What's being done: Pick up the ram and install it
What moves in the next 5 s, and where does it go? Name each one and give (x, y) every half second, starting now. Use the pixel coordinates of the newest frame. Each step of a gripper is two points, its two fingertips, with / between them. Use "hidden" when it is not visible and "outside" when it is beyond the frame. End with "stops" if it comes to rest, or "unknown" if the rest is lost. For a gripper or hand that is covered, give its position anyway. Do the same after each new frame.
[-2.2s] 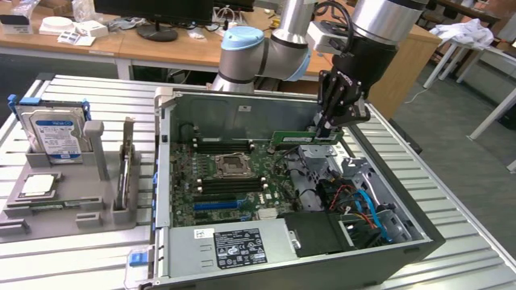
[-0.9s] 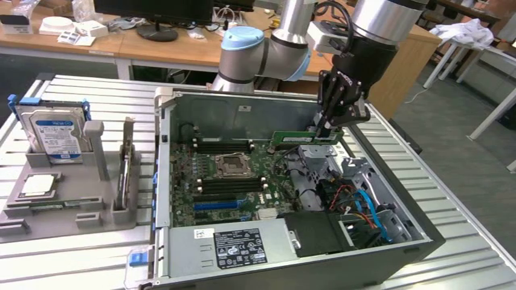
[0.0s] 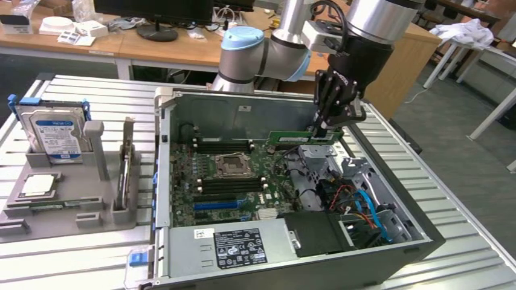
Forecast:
green RAM stick: (302, 139) (298, 138) (295, 138) (292, 138) (289, 138) (285, 138) (281, 138) (277, 138) (273, 138) (270, 138) (267, 138)
gripper: (317, 134)/(317, 134) (313, 134)/(314, 134) (310, 134)/(311, 134) (307, 134)/(307, 134) (303, 133)/(303, 134) (299, 133)/(300, 134) (296, 133)/(296, 134) (292, 133)/(293, 134) (288, 133)/(289, 134) stops

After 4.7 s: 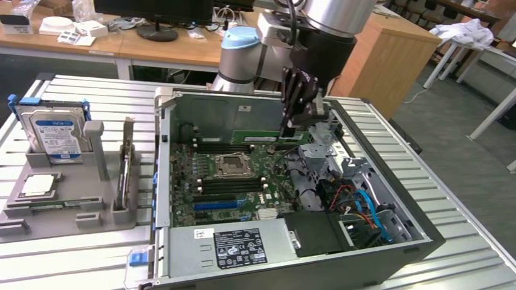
green RAM stick: (268, 138) (266, 138) (264, 138) (262, 138) (261, 138) (260, 138) (260, 138) (260, 137) (259, 135) (258, 133) (257, 131)
gripper: (285, 133)/(285, 134) (284, 133)/(285, 134) (282, 133)/(282, 134) (279, 133)/(279, 134) (277, 133)/(277, 134) (276, 133)/(276, 134) (276, 133)/(276, 134) (276, 133)/(276, 133) (275, 131)/(275, 132) (273, 128)/(274, 129) (272, 126)/(272, 127)

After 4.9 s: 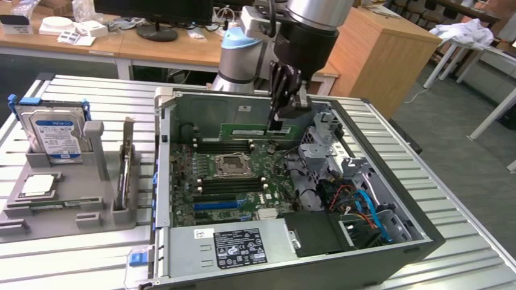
gripper: (272, 126)/(272, 127) (271, 124)/(271, 125) (269, 122)/(270, 123) (268, 120)/(268, 121) (267, 119)/(267, 120) (265, 119)/(266, 119) (265, 119)/(265, 119) (265, 119)/(265, 119) (264, 120)/(264, 121) (264, 122)/(264, 123) (263, 125)/(263, 125)

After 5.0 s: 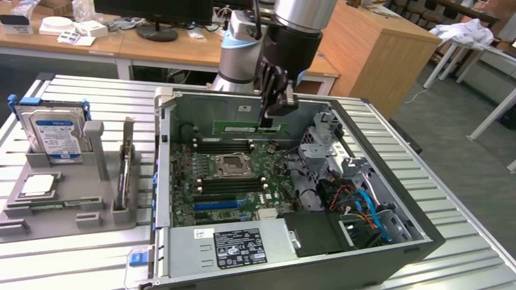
green RAM stick: (249, 128) (249, 130) (248, 131) (248, 134) (248, 135) (248, 137) (247, 139) (247, 141) (246, 142) stops
gripper: (263, 125)/(263, 125) (262, 126)/(263, 127) (262, 128)/(262, 129) (261, 130)/(261, 131) (261, 132)/(261, 133) (260, 134)/(260, 135) (260, 135)/(260, 136) (259, 137)/(259, 138) stops

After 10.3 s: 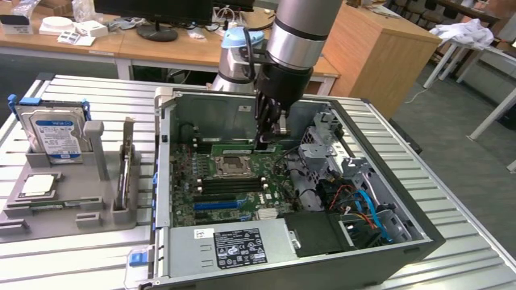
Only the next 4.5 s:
green RAM stick: (246, 151) (245, 153) (244, 156) (243, 159) (243, 162) (242, 164) (241, 166) (241, 168) stops
gripper: (259, 148)/(259, 148) (258, 151)/(258, 151) (257, 154)/(257, 154) (256, 156)/(256, 157) (255, 159)/(255, 160) (255, 161)/(255, 162) (254, 163)/(254, 164) (253, 166)/(253, 166) stops

